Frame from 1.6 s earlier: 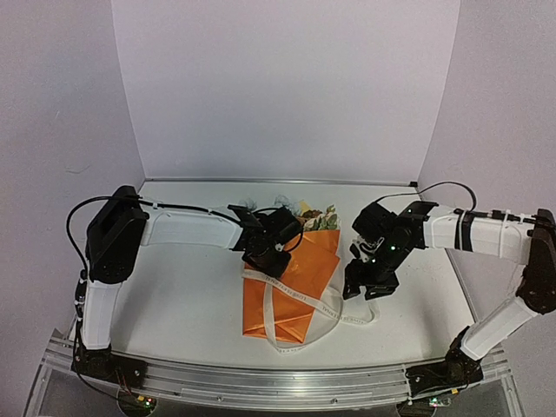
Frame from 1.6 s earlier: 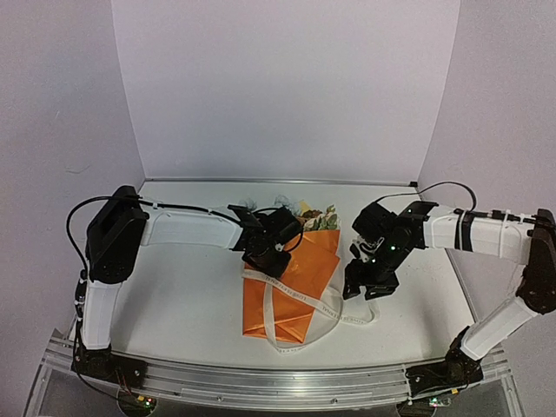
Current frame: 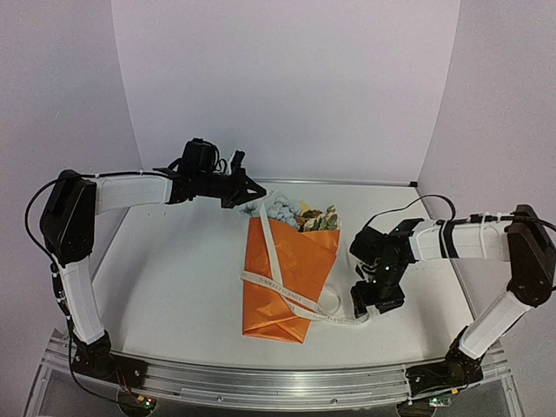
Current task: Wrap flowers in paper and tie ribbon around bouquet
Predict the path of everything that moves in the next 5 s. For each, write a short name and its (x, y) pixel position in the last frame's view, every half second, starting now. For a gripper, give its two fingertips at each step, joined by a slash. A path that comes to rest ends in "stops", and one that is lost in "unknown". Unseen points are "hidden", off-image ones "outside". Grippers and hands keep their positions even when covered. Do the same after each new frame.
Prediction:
flower bouquet in orange paper: (287, 269) (287, 269) (287, 269) (287, 269) (286, 269) (290, 267) (295, 266) (296, 268) stops
cream printed ribbon: (294, 286) (295, 281) (296, 275) (287, 266) (273, 261) (282, 269) (297, 276) (300, 278) stops
left gripper: (266, 194)/(266, 191) (249, 192)/(249, 189) (233, 189)/(233, 187) (194, 213)/(195, 210) (148, 236)/(151, 233) (122, 250)/(125, 247) (112, 253)/(116, 249) (160, 258)/(175, 249) (207, 265)/(232, 253) (227, 282)/(247, 270) (252, 287)/(256, 272)
right gripper: (358, 317)/(381, 313) (354, 293)/(367, 291) (350, 268)/(354, 268) (353, 246)/(356, 246) (368, 251)/(371, 251) (403, 272)/(405, 272) (424, 281)/(428, 281) (405, 276)/(423, 280) (386, 272)/(417, 278) (377, 278)/(402, 281) (370, 282)/(390, 287)

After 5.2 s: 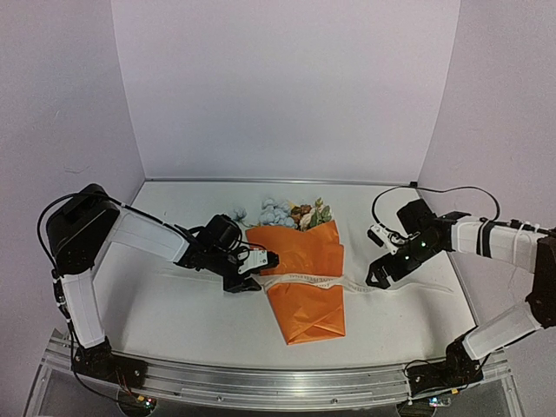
flower bouquet in orange paper: (298, 269) (298, 269) (297, 269) (296, 269) (294, 269) (294, 268) (293, 268) (284, 255) (279, 251) (278, 255) (289, 258)
cream printed ribbon: (302, 281) (301, 280) (300, 279) (297, 279) (294, 279) (285, 280) (283, 284) (286, 278) (284, 278) (279, 284) (278, 289)
left gripper: (260, 289)/(259, 273) (258, 282)/(258, 273) (256, 276)/(257, 273) (252, 277)/(253, 274) (247, 278)/(248, 274) (244, 273)/(245, 270) (242, 272)/(243, 269) (201, 260)/(202, 256) (175, 257)/(176, 253) (166, 263)/(168, 259) (139, 248)/(142, 245)
right gripper: (368, 283)/(386, 288) (358, 295)/(376, 299) (350, 301)/(368, 305) (347, 291)/(361, 297) (344, 282)/(355, 289) (333, 272)/(339, 274) (337, 282)/(341, 283) (349, 283)/(354, 285) (362, 285)/(366, 288) (375, 290)/(378, 293) (396, 296)/(399, 298)

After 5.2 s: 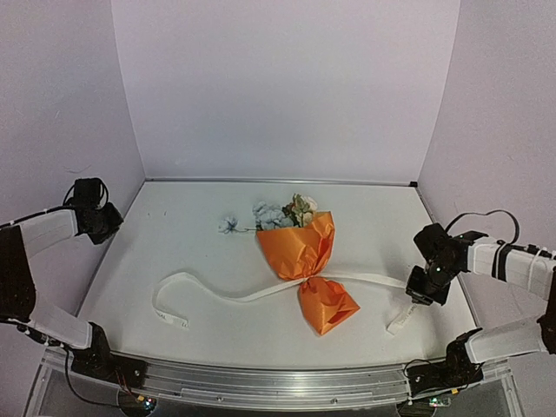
flower bouquet in orange paper: (301, 259) (302, 259) (302, 259) (301, 259) (289, 265) (275, 267) (277, 269) (279, 271) stops
cream printed ribbon: (280, 291) (284, 294) (287, 296) (287, 296) (288, 299) (288, 300) stops
left gripper: (117, 230)/(120, 227) (188, 263)/(200, 257) (256, 298)/(277, 290) (269, 308)/(287, 302) (247, 296)/(250, 291) (220, 278)/(223, 274) (219, 283)/(223, 279) (219, 288)/(223, 284) (219, 291)/(222, 287) (218, 289)/(222, 285) (219, 298)/(228, 289)
right gripper: (411, 300)/(414, 301) (407, 302)/(411, 303) (403, 304)/(407, 304) (403, 305)/(406, 305) (396, 311)/(400, 312) (387, 315)/(391, 315) (390, 316)/(394, 317) (394, 318)/(397, 319) (396, 318)/(399, 319) (395, 317)/(399, 318) (387, 315)/(391, 315)

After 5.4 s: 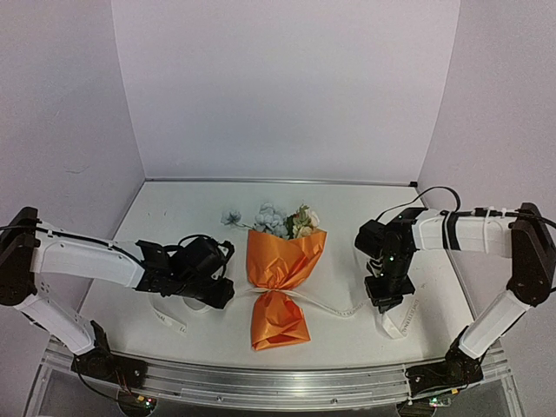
left gripper: (221, 308)/(234, 294) (208, 319)/(215, 303) (208, 315)/(213, 307) (235, 289)/(239, 285) (297, 288)/(300, 285) (318, 302)/(321, 299) (318, 307)/(324, 304) (294, 296)/(318, 291) (290, 280)/(317, 274) (296, 279)/(321, 272) (296, 273)/(312, 268)
right gripper: (380, 313)/(383, 312) (379, 313)/(382, 313) (379, 313)/(382, 313) (378, 309)/(381, 309) (374, 296)/(377, 296) (362, 274)/(365, 274) (352, 266)/(355, 266) (344, 268)/(347, 269) (327, 261)/(330, 262) (322, 262)/(325, 263) (319, 274)/(325, 274)

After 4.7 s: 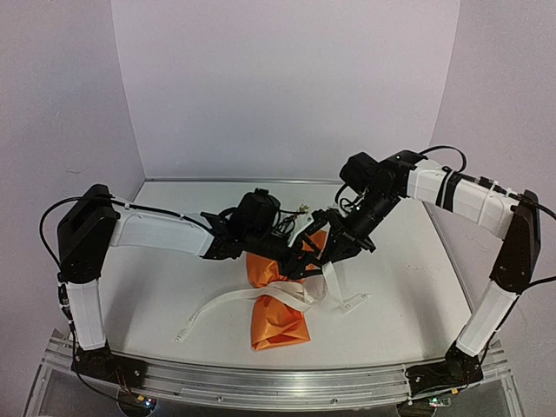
left gripper: (298, 278)/(322, 271) (295, 271)/(307, 266) (288, 268)/(290, 265) (269, 287)/(271, 284) (265, 290)/(266, 286) (262, 286)/(264, 281) (260, 281)/(261, 277) (259, 279)/(260, 275) (260, 280)/(262, 276) (264, 282)/(266, 279) (265, 283)/(267, 279)
right gripper: (321, 262)/(323, 264) (318, 279)/(326, 279) (315, 297)/(327, 296) (310, 311)/(324, 313) (308, 307)/(325, 309) (300, 305)/(315, 306) (292, 302)/(304, 304) (295, 292)/(300, 294) (299, 283)/(304, 285) (299, 286)/(309, 289) (299, 294)/(308, 297)

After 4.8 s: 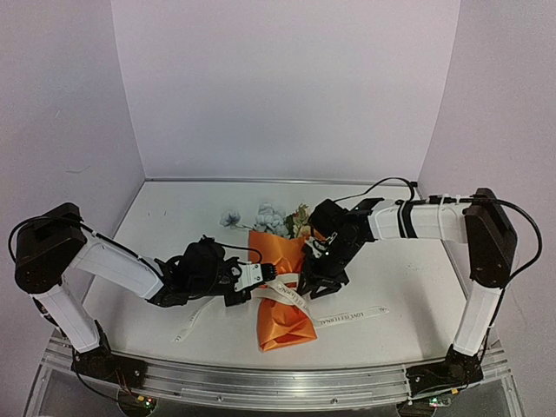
left gripper: (265, 283)/(267, 280) (266, 281)/(268, 278) (266, 281)/(268, 277) (269, 288)/(271, 285) (273, 299)/(274, 296) (280, 306)/(276, 294) (286, 299)/(277, 282) (289, 286)/(277, 272) (291, 277)/(279, 265) (289, 276)/(280, 266) (287, 274)/(282, 267)
right gripper: (299, 295)/(311, 298) (300, 294)/(304, 295) (311, 294)/(314, 295) (305, 274)/(307, 276) (298, 261)/(301, 263) (294, 257)/(296, 259) (291, 259)/(294, 261) (288, 263)/(290, 264) stops

